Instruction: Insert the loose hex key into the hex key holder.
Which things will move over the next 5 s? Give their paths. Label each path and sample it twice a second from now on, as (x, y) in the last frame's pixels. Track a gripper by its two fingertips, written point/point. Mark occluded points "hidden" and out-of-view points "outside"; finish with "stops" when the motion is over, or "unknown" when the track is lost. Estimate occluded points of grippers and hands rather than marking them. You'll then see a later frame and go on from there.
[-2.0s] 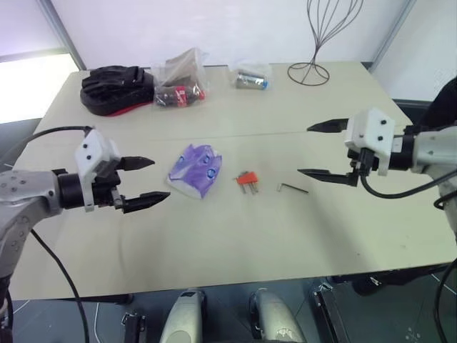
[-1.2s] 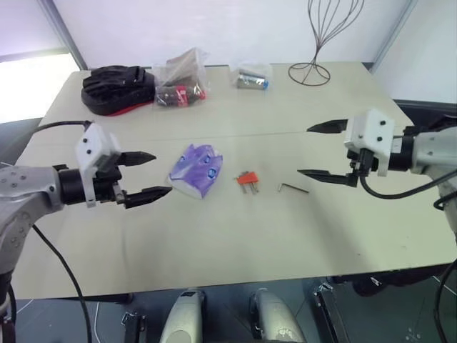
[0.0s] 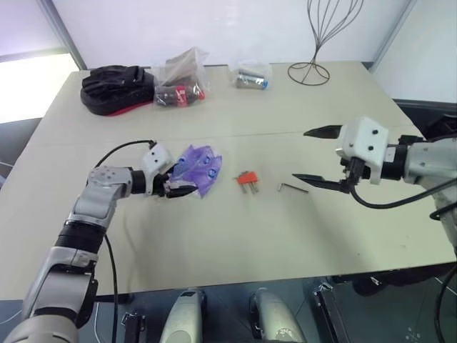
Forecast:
purple plastic packet: (195, 171) (195, 171) (106, 145) (30, 181) (33, 199) (33, 199) (27, 202) (26, 203) (23, 206) (19, 208) (22, 206)
orange hex key holder: (247, 180) (247, 180) (248, 180) (249, 180) (249, 180) (249, 180) (247, 180) (245, 180) (241, 182) (238, 182) (237, 182)
left gripper: (184, 164)/(199, 188) (188, 174)/(191, 177) (105, 147)/(109, 150) (25, 181)/(30, 184) (24, 182)/(34, 184) (24, 152)/(49, 151) (146, 148)/(171, 161) (160, 162)/(182, 181) stops
right gripper: (303, 134)/(292, 174) (303, 132)/(291, 172) (288, 136)/(278, 176) (278, 137)/(271, 177) (279, 138)/(271, 178) (276, 140)/(269, 178) (263, 152)/(259, 183) (258, 155)/(254, 183) (254, 157)/(251, 185) (243, 166)/(240, 194) (241, 167)/(237, 195)

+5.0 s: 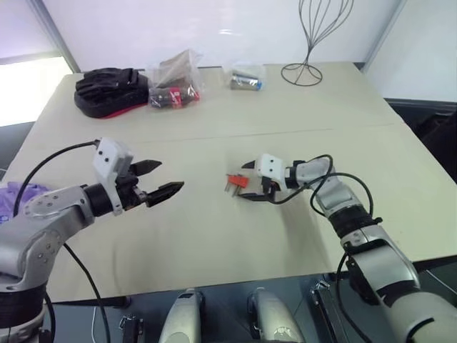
orange hex key holder: (237, 182) (239, 182) (238, 182) (233, 175) (223, 157) (216, 143) stops
left gripper: (162, 163)/(184, 183) (163, 163)/(185, 184) (162, 162)/(184, 183) (169, 155)/(191, 175) (190, 142)/(208, 163) (207, 131)/(222, 153) (213, 137)/(223, 149) (218, 141)/(224, 145) stops
right gripper: (241, 167)/(237, 195) (245, 165)/(240, 192) (245, 172)/(241, 188) (239, 167)/(237, 179) (230, 148)/(231, 162) (223, 132)/(226, 148) (222, 131)/(224, 148) (221, 130)/(223, 147) (223, 129)/(225, 165) (283, 144)/(280, 176) (286, 168)/(281, 194)

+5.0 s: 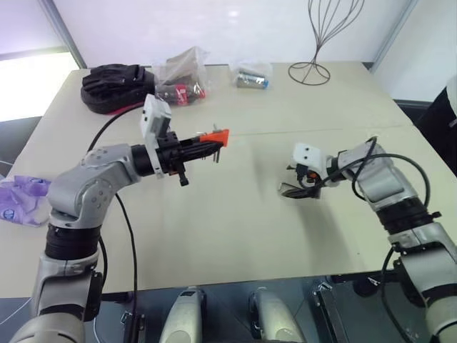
orange hex key holder: (214, 141) (215, 139) (216, 136) (217, 131) (217, 129) (219, 129) (220, 129) (220, 126) stops
metal L-shaped hex key: (293, 186) (293, 186) (275, 102) (255, 81) (233, 90) (225, 95) (227, 95) (228, 94) (229, 94) (228, 94) (229, 102)
left gripper: (218, 140)/(224, 144) (218, 139)/(224, 143) (219, 137)/(225, 140) (220, 132)/(226, 134) (221, 130)/(226, 132) (222, 129)/(228, 132) (223, 129)/(229, 132) (224, 127)/(229, 130) stops
right gripper: (286, 168)/(281, 194) (284, 179)/(282, 183) (271, 87)/(269, 90) (257, 61)/(253, 65) (235, 70)/(231, 74) (226, 74)/(222, 79) (227, 74)/(224, 79) (228, 74)/(225, 79) (229, 74)/(226, 78) (228, 74)/(225, 78) (230, 80)/(225, 86)

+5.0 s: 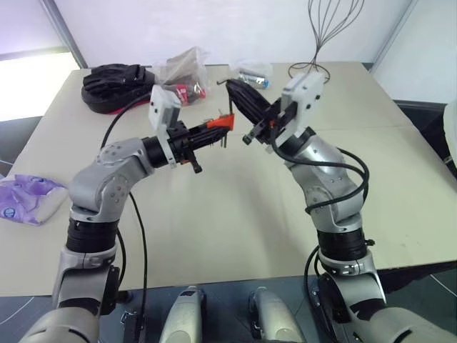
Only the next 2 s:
orange hex key holder: (221, 125) (228, 133) (249, 161) (260, 182) (261, 186)
metal L-shaped hex key: (229, 99) (236, 134) (256, 162) (267, 183) (267, 188)
left gripper: (224, 126)/(230, 129) (231, 132)/(236, 136) (251, 160)/(257, 163) (264, 181)/(269, 183) (254, 174)/(270, 178)
right gripper: (229, 79)/(226, 84) (253, 93)/(233, 114) (297, 117)/(279, 138) (310, 126)/(291, 147) (306, 127)/(287, 148)

